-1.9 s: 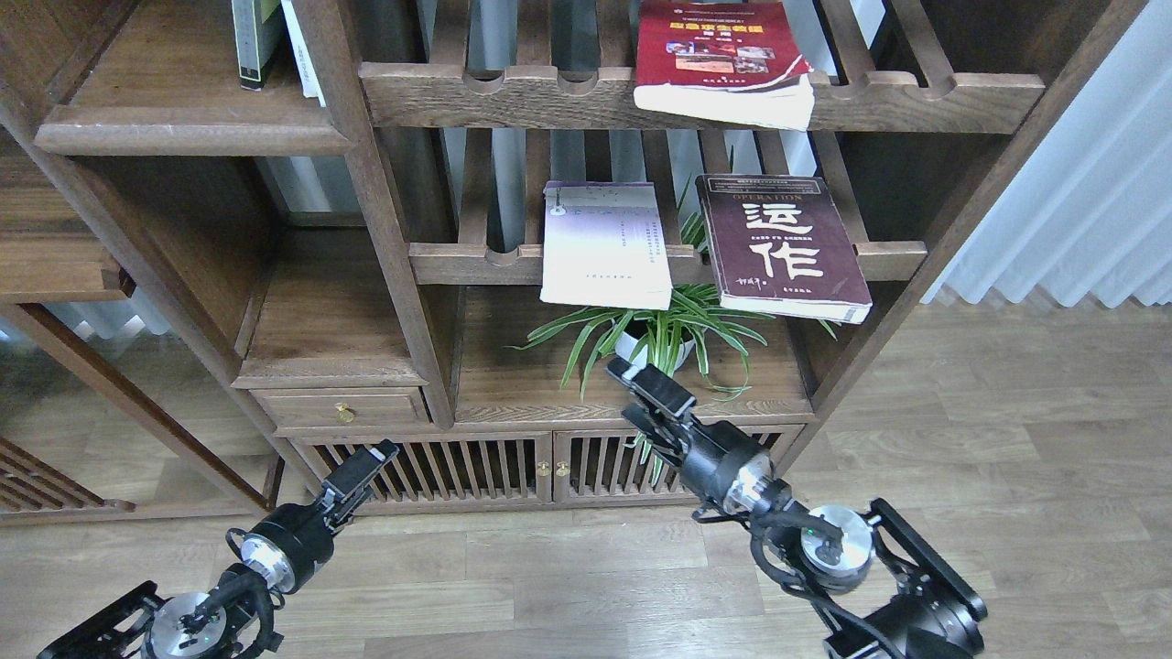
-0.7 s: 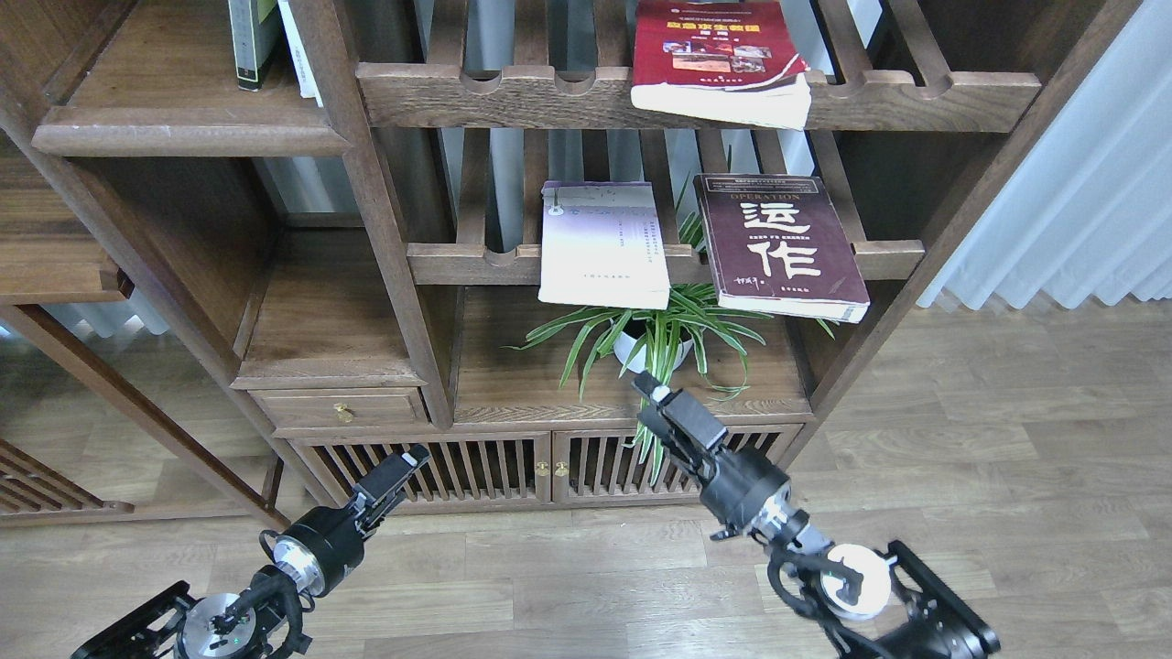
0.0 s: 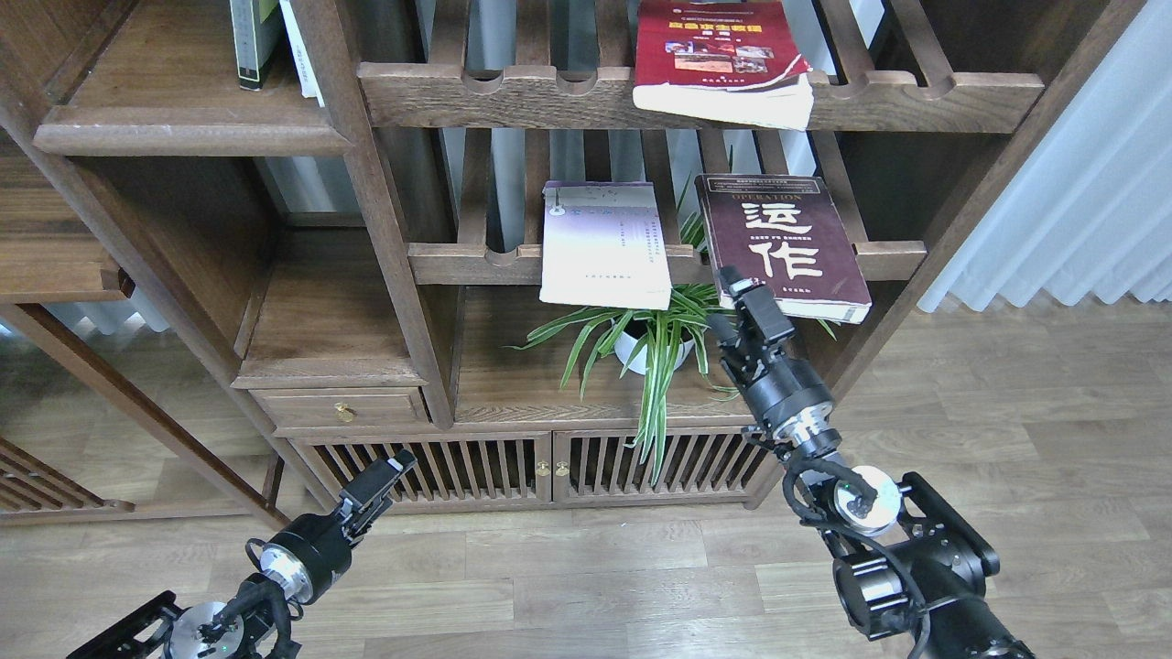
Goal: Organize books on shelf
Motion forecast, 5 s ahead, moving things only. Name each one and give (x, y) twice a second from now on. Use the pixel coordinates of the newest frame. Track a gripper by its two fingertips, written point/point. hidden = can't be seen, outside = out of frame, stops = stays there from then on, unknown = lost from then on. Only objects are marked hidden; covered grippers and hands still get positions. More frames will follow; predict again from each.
maroon book with white characters: (782, 245) (782, 245) (782, 245) (799, 269) (707, 398) (600, 538) (574, 549) (562, 558) (480, 499) (360, 408) (220, 206)
robot's left gripper: (382, 451)/(434, 500) (380, 453)/(432, 501) (378, 460)/(430, 507) (376, 472)/(429, 519) (381, 495)/(431, 543) (460, 470)/(509, 518) (475, 506)/(525, 561) (500, 528)/(530, 559) (521, 549)/(524, 552) (397, 474)/(400, 476) (120, 140)/(126, 144)
robot's right gripper: (742, 285)/(676, 313) (795, 291)/(736, 298) (793, 284)/(789, 284) (806, 299)/(803, 299) (742, 483)/(739, 484) (635, 563)/(631, 565) (613, 571)/(608, 574) (599, 588)/(593, 591) (602, 598)/(594, 603) (644, 613)/outside (655, 631)/outside

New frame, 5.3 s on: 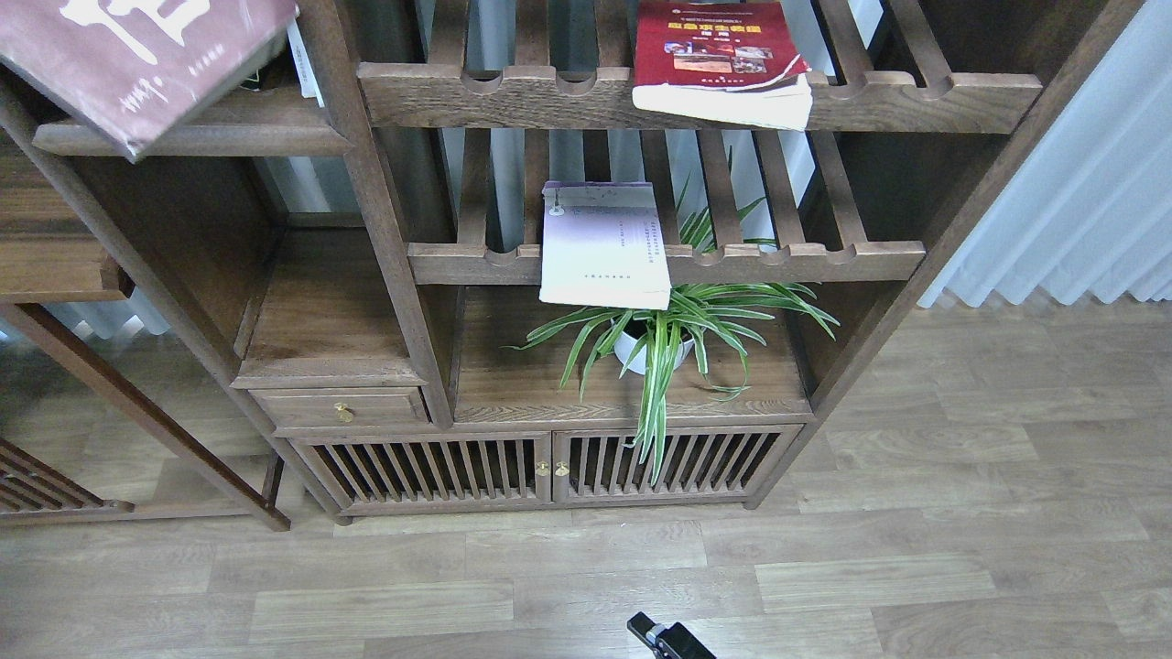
maroon book with white characters: (132, 26) (128, 9) (141, 4) (108, 4) (171, 5) (210, 12) (237, 31) (247, 44) stops
robot's left gripper: outside outside outside outside outside outside outside outside (157, 134)/(226, 226) (202, 286)/(258, 363) (166, 298)/(229, 369)
robot's right gripper: (657, 631)/outside (655, 630)/outside (652, 625)/outside (652, 606)/(595, 651) (662, 558)/(604, 598) (670, 559)/(611, 597) (681, 534)/(621, 568) (682, 442)/(618, 472) (775, 403)/(712, 441) (797, 353)/(739, 406) (720, 218)/(644, 281)

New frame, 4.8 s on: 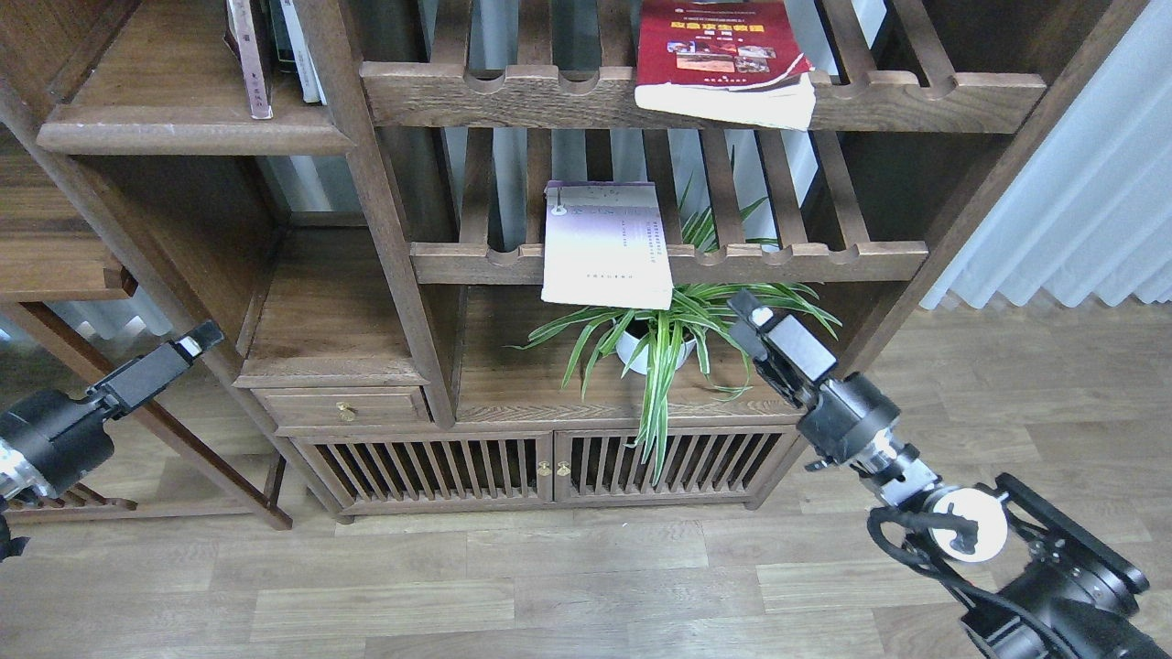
red book: (721, 59) (721, 59) (722, 59) (723, 54) (747, 67) (888, 174) (824, 283) (719, 391) (625, 475) (567, 516) (528, 523)
robot's left gripper: (178, 298)/(239, 371) (133, 313)/(202, 381) (111, 316)/(185, 380) (112, 317)/(186, 381) (113, 318)/(187, 382) (131, 328)/(207, 387) (229, 372)/(296, 428) (391, 433)/(449, 478) (476, 477)/(527, 528) (535, 515)/(559, 539) (554, 521)/(555, 522)
robot's right gripper: (766, 283)/(701, 340) (675, 213)/(598, 260) (727, 87)/(644, 115) (754, 73)/(707, 84) (728, 79)/(724, 80) (899, 237)/(895, 238) (903, 376)/(898, 376) (741, 458)/(737, 459) (635, 507)/(631, 509) (599, 540)/(595, 544) (610, 555)/(560, 605)

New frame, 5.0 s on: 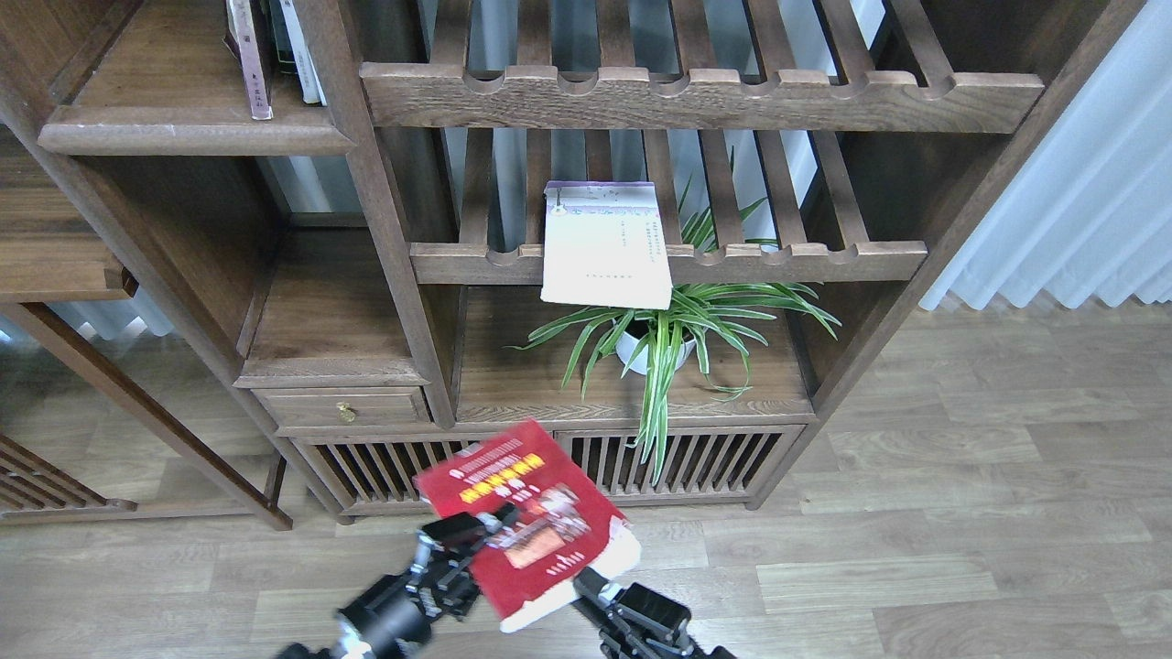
red book: (526, 524) (235, 279) (55, 33) hidden hidden hidden (185, 29) (155, 34) stops
robot's left gripper: (543, 516)/(544, 517) (244, 340)/(245, 341) outside outside outside outside outside outside outside/(170, 105) (49, 206)/(135, 275) outside
robot's right gripper: (610, 558)/(556, 614) (603, 574)/(550, 642) (612, 572)/(558, 639) (610, 566)/(556, 633) (622, 485)/(565, 543) (636, 428)/(575, 479) (635, 431)/(574, 481) (640, 430)/(578, 477) (660, 425)/(596, 468) (686, 437)/(625, 474) (671, 327)/(612, 365)

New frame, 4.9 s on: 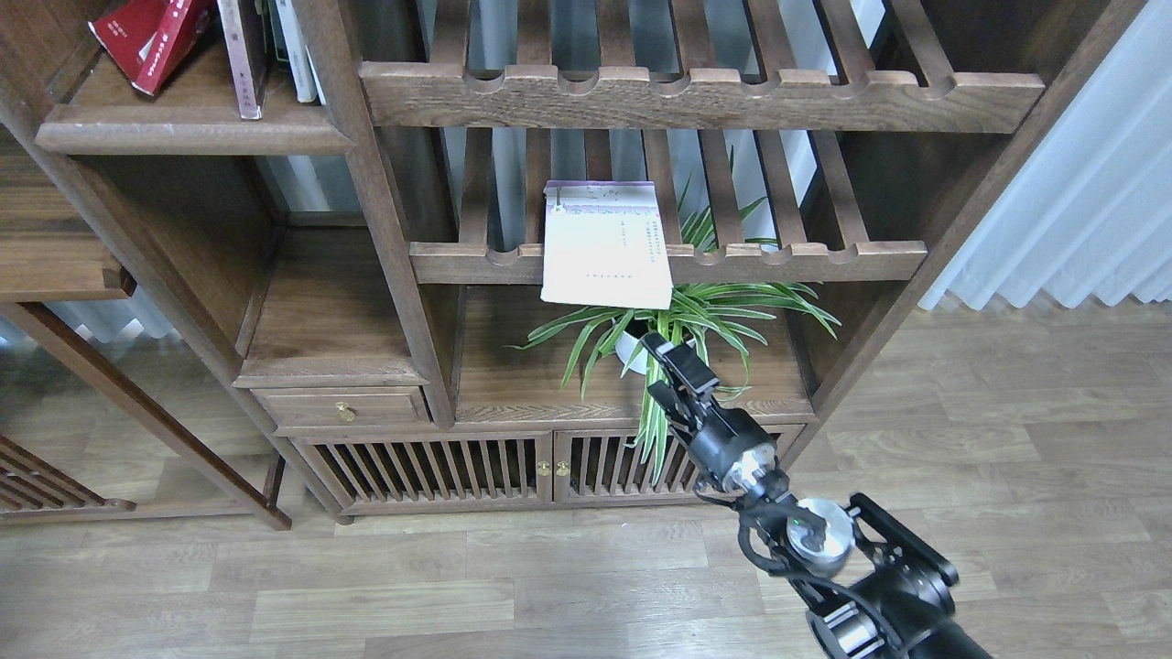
white and lavender book: (606, 243) (606, 243) (606, 243) (601, 244) (576, 247) (559, 346) (550, 426) (543, 462) (539, 478) (536, 491) (464, 459)
robot's left gripper: outside outside outside outside outside (64, 454)/(153, 481) (275, 466)/(341, 500) (365, 429)/(430, 467) (440, 453)/(497, 493) (514, 478)/(537, 493) (454, 472)/(458, 474)
robot's right gripper: (680, 348)/(621, 384) (631, 301)/(571, 345) (637, 270)/(586, 303) (614, 271)/(598, 280) (585, 279)/(568, 288) (570, 400)/(553, 415) (553, 466)/(550, 470) (546, 507)/(543, 511) (525, 533)/(523, 537) (521, 550)/(518, 555) (557, 529)/(509, 603)

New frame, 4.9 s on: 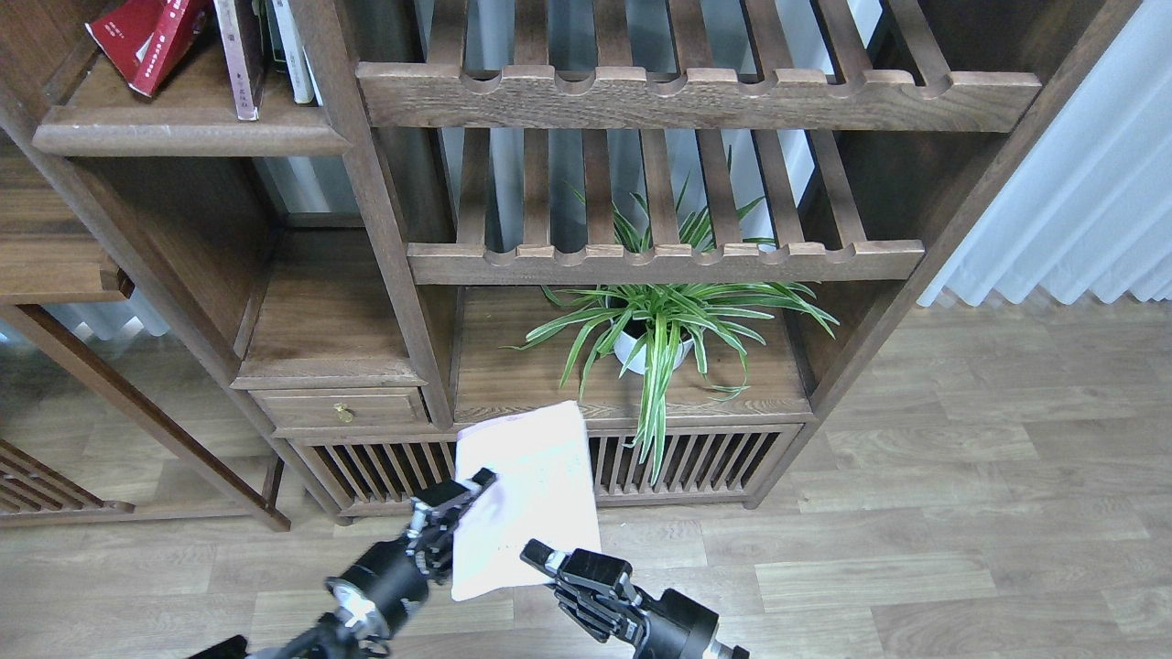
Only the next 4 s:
red book: (152, 35) (152, 35) (152, 35) (152, 35) (155, 34) (154, 31) (159, 24) (176, 19) (170, 20)
white and lavender book: (526, 500) (247, 316) hidden hidden hidden hidden hidden (231, 7) (234, 34)
robot's left gripper: (497, 478)/(501, 481) (242, 327)/(247, 331) outside outside outside outside outside outside outside
robot's right gripper: (537, 539)/(510, 580) (570, 529)/(528, 606) (578, 539)/(536, 614) (580, 541)/(539, 615) (580, 542)/(538, 617) (578, 539)/(536, 614) (575, 532)/(533, 608) (580, 526)/(538, 600) (596, 493)/(550, 561)

